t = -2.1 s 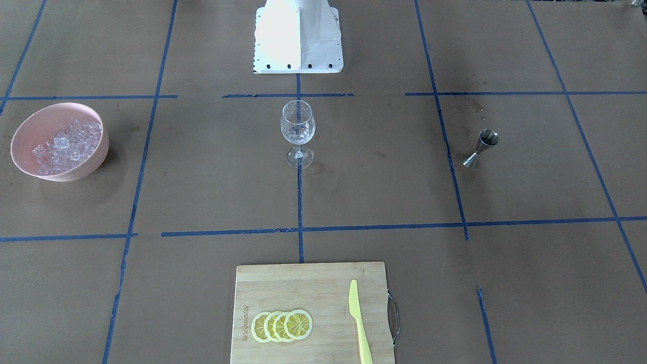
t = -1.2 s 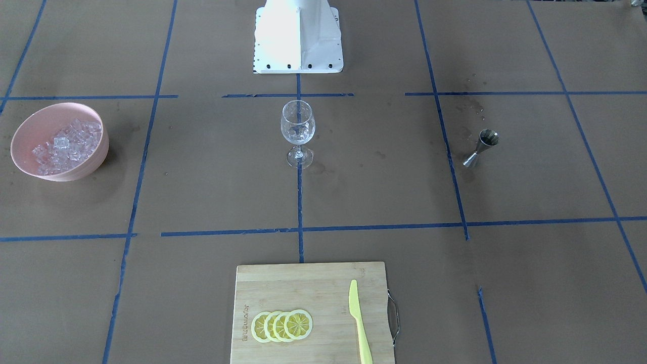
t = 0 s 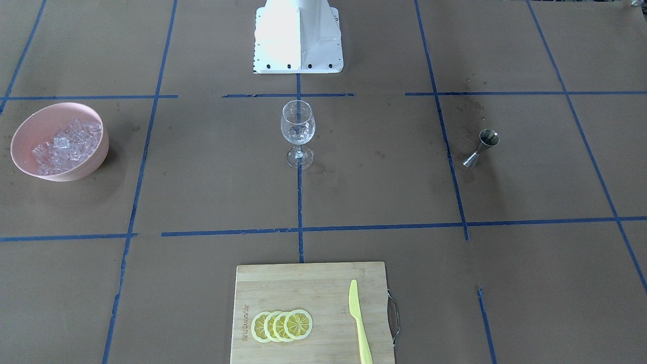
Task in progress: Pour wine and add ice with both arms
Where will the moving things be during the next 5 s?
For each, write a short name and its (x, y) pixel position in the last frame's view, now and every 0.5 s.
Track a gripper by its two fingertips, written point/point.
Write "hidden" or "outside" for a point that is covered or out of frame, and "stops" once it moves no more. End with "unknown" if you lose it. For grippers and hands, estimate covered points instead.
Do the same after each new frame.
steel jigger: (481, 148) (481, 148) (481, 148) (481, 148) (481, 148) (481, 148) (481, 148) (481, 148) (481, 148) (476, 145) (464, 140)
robot's left gripper: outside (583, 158)/(540, 140) (526, 152)/(486, 142) (511, 140)/(474, 135) (514, 143)/(478, 140) (507, 147)/(473, 145) (495, 153)/(474, 152) (489, 155)/(469, 154) (485, 156)/(468, 154) (482, 155)/(474, 155) (481, 152)/(474, 151)

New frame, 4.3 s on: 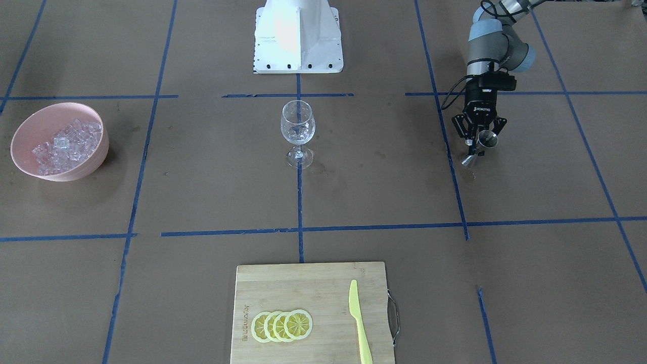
steel jigger: (481, 148) (469, 142) (457, 137) (444, 132) (428, 132) (411, 132) (395, 132) (375, 129) (355, 125) (341, 121) (335, 118)
robot's left gripper: (480, 156)/(473, 155) (483, 153)/(475, 152) (473, 146)/(465, 144) (445, 141)/(437, 139) (412, 145)/(404, 142) (398, 145)/(390, 143) (396, 144)/(387, 142) (380, 140)/(371, 139) (357, 136)/(349, 136) (347, 131)/(340, 131) (339, 127)/(334, 129)

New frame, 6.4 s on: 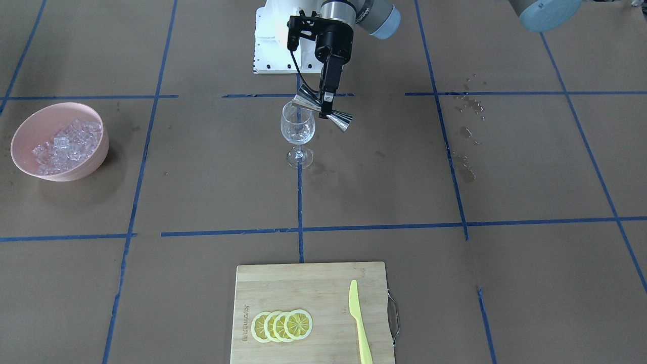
steel jigger: (321, 108) (320, 107) (319, 105) (324, 103) (332, 99) (350, 98) (393, 100) (436, 103) (472, 106) (484, 113) (491, 125)
robot's left gripper: (326, 114)/(325, 118) (324, 112)/(324, 116) (322, 110)/(323, 114) (322, 109)/(323, 113) (329, 99)/(327, 104) (351, 107)/(347, 112) (399, 115)/(394, 119) (443, 110)/(436, 112) (478, 118)/(470, 117) (483, 123)/(475, 121) (487, 137)/(479, 134)

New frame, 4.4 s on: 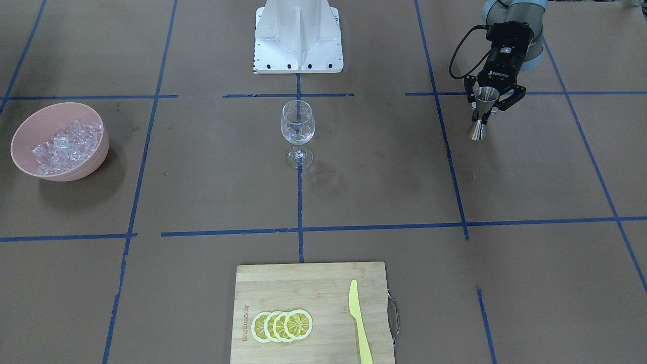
steel jigger: (483, 111) (490, 124) (495, 133) (488, 138) (475, 138) (471, 137) stops
robot's left gripper: (483, 122)/(474, 120) (487, 135)/(479, 132) (497, 146)/(490, 144) (488, 149)/(480, 148) (469, 146)/(461, 144) (465, 145)/(457, 143) (465, 145)/(457, 143) (465, 144)/(457, 142) (466, 145)/(458, 143) (466, 145)/(458, 143) (475, 144)/(451, 137)

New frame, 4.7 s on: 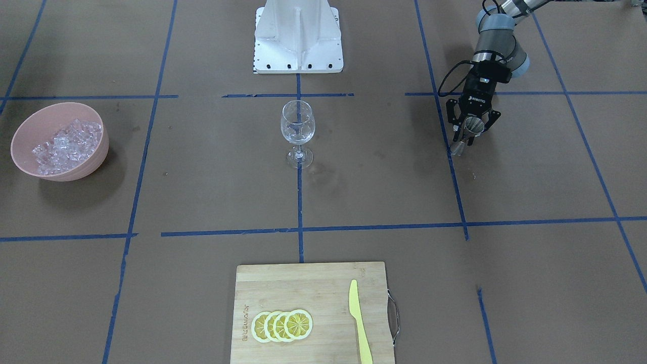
robot's left gripper: (469, 145)/(455, 141) (482, 141)/(449, 132) (491, 135)/(456, 126) (513, 147)/(473, 137) (576, 188)/(529, 179) outside/(634, 189) outside outside outside/(641, 127) stops
robot's right gripper: outside outside outside outside outside outside outside outside outside (33, 120)/outside (80, 127)/(45, 135)

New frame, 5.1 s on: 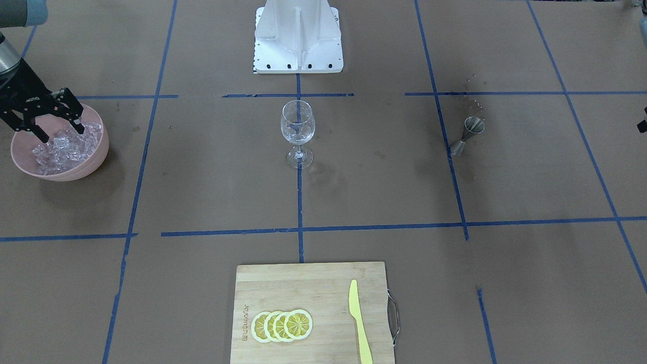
robot's right gripper: (84, 127)/(50, 135) (82, 129)/(50, 135) (77, 132)/(54, 137) (69, 135)/(69, 135) (69, 131)/(69, 131) (81, 133)/(60, 139) (86, 138)/(55, 146) (80, 142)/(52, 148) (79, 143)/(54, 149) (76, 144)/(56, 149) (72, 144)/(63, 147)

